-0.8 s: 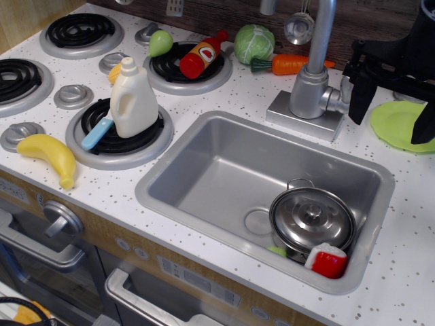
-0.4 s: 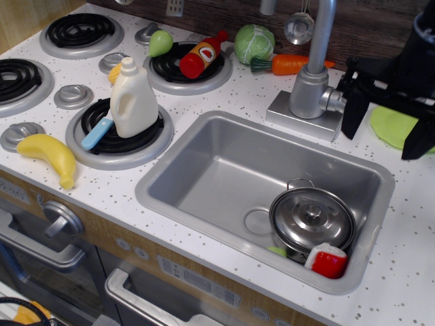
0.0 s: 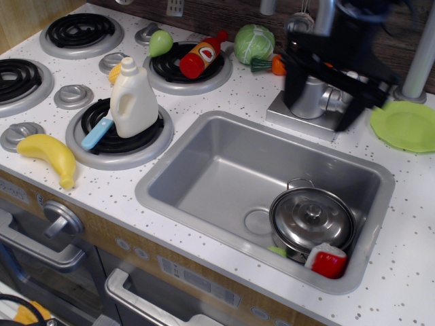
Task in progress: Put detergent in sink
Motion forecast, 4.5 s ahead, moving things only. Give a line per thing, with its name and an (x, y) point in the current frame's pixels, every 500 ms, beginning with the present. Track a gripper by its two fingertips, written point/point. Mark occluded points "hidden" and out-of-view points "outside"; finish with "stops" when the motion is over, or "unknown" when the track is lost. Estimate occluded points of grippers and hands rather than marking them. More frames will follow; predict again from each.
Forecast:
cream detergent bottle: (134, 102) (134, 102) (134, 102) (134, 102) (134, 102) (141, 108) (171, 120) (217, 145) (229, 183) (235, 199)
black robot gripper: (289, 106)/(341, 130) (208, 55)/(241, 83) (146, 24)/(170, 51) (119, 33)/(142, 57) (121, 61)/(143, 83) (131, 78)/(151, 99) (163, 92)/(185, 110) (207, 123)/(232, 138) (222, 166)/(245, 182) (228, 183)/(255, 203)

